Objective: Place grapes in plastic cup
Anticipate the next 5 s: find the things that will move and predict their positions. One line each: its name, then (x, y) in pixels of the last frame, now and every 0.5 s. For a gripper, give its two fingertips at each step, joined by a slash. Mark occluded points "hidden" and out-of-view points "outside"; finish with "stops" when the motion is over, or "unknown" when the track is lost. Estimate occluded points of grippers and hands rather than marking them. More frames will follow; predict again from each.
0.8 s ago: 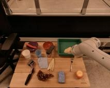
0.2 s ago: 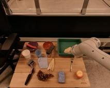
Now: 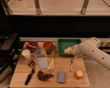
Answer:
bunch of dark red grapes: (44, 76) (44, 76) (44, 76) (44, 76) (44, 76) (44, 76) (44, 76) (44, 76) (44, 76) (44, 77) (43, 78)
robot's right gripper: (75, 56)/(65, 52) (75, 56)/(65, 52) (75, 56)/(65, 52) (75, 56)/(65, 52) (73, 57)/(63, 53) (64, 61)/(53, 59) (58, 65)/(48, 65) (57, 66)/(47, 65) (52, 68)/(42, 69) (49, 72)/(39, 74) (45, 75)/(37, 77)

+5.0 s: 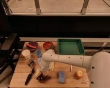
bunch of dark red grapes: (43, 78) (43, 79) (47, 71) (51, 64) (54, 58) (54, 56) (48, 51) (42, 49) (39, 47) (38, 46) (36, 46)
robot's right gripper: (45, 75)/(37, 77) (42, 76)/(40, 76) (46, 70)/(45, 70) (54, 62)/(54, 62) (55, 51)/(54, 51) (55, 51)/(54, 51) (50, 47)/(49, 47) (43, 44)/(42, 44) (38, 42)/(38, 42) (38, 42)/(37, 42) (37, 42)/(37, 42)

